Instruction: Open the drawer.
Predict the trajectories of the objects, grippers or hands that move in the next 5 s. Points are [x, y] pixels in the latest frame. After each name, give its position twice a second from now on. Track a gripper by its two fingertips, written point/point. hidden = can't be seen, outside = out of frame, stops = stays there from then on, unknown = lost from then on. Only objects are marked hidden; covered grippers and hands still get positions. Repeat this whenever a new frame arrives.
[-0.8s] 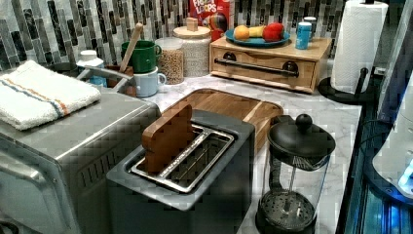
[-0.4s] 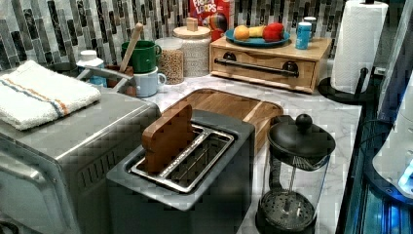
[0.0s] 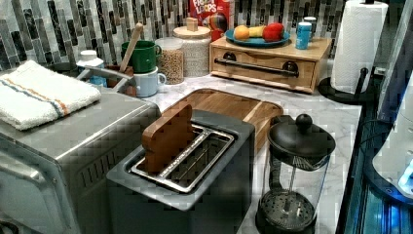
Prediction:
black robot gripper: outside outside outside outside [242, 36]/[260, 28] [241, 44]/[257, 36] [241, 59]/[256, 49] [242, 71]/[257, 62] [243, 80]/[258, 70] [243, 80]/[258, 70] [239, 78]/[254, 69]

